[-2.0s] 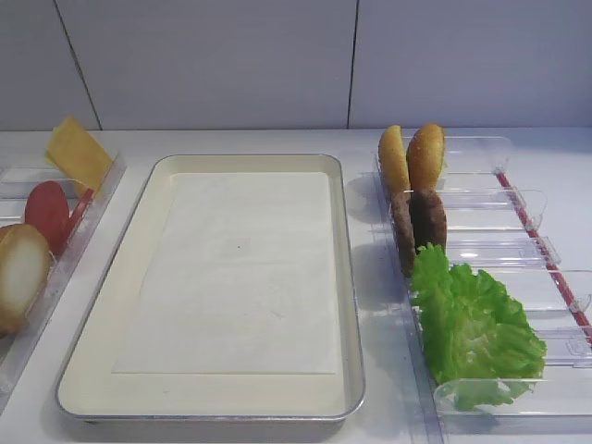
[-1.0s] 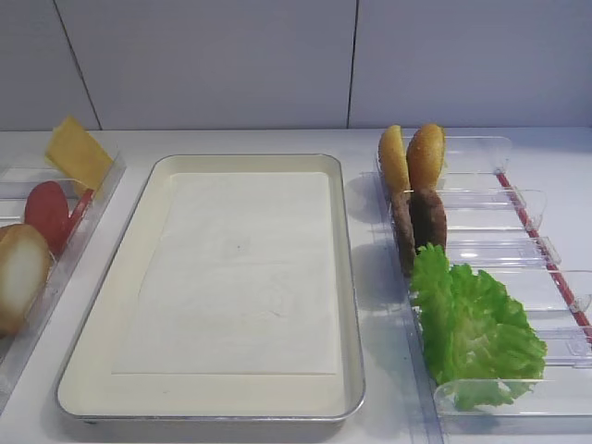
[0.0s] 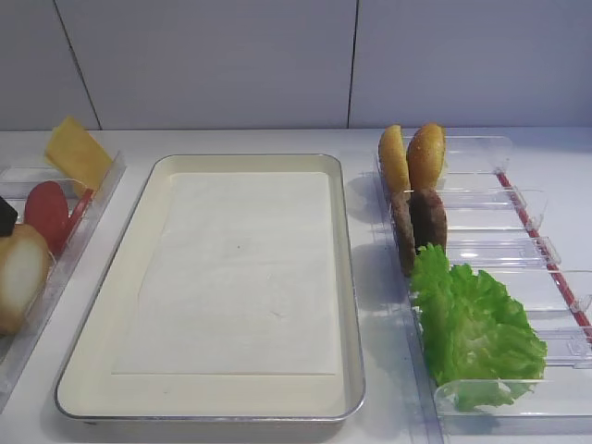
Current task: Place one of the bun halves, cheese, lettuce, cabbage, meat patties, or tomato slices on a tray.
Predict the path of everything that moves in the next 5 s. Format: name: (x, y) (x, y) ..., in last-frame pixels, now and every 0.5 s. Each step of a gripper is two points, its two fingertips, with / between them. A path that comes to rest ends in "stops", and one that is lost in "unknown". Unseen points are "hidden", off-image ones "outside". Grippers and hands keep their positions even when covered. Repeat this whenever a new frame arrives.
toasted bun half with pale cut face: (20, 278) (20, 278) (21, 278) (22, 278) (22, 278) (25, 278) (24, 278) (22, 277) (23, 262) (61, 204) (167, 179)
robot's left gripper: outside outside/(23, 239) (4, 242)/(42, 240) (2, 240)/(40, 240) outside/(27, 241) outside/(35, 249) (2, 256)/(27, 256) (2, 256)/(19, 256) outside/(14, 231) (29, 187)/(44, 185) (162, 158)/(173, 152)

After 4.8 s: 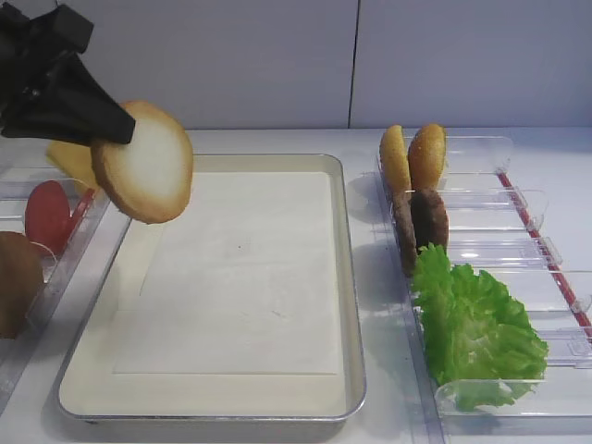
toasted bun half with pale cut face: (142, 162) (220, 214) (240, 281) (241, 295) (231, 306) (229, 312) stops
robot's left gripper: (125, 135)/(137, 129) (204, 202)/(215, 195) (226, 269)/(236, 263) (220, 283)/(232, 277) (194, 303)/(229, 292) (164, 288)/(201, 285) (19, 173)/(66, 189) outside outside outside outside

